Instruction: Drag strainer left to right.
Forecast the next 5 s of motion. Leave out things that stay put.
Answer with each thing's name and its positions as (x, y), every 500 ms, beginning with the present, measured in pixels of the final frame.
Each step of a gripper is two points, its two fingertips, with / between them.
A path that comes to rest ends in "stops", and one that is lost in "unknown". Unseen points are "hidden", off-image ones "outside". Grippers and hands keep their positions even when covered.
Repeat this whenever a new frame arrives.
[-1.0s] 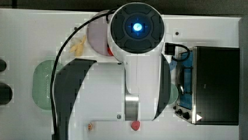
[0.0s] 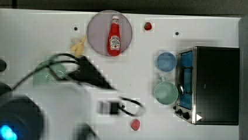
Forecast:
green oval strainer: (50, 85) (50, 85) (51, 85) (53, 85) (57, 85) (66, 81) (77, 80) (90, 80) (108, 83) (123, 83) (130, 84)
gripper: (100, 103)/(81, 80) (55, 110)/(45, 93) (49, 100)/(44, 83) (61, 93)/(59, 77) (72, 93)/(71, 77) (75, 87)/(76, 72) (88, 85)/(89, 70) (100, 87)/(102, 72) (115, 90)/(117, 75) (131, 89)/(133, 75) (143, 92)/(144, 77)

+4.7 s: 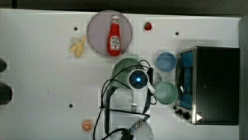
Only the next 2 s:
green oval strainer: (129, 84) (131, 84) (134, 85) stops
gripper: (137, 90)/(138, 74) (144, 90)/(144, 75) (138, 97)/(132, 80) (144, 95)/(130, 74) (159, 111)/(140, 86)

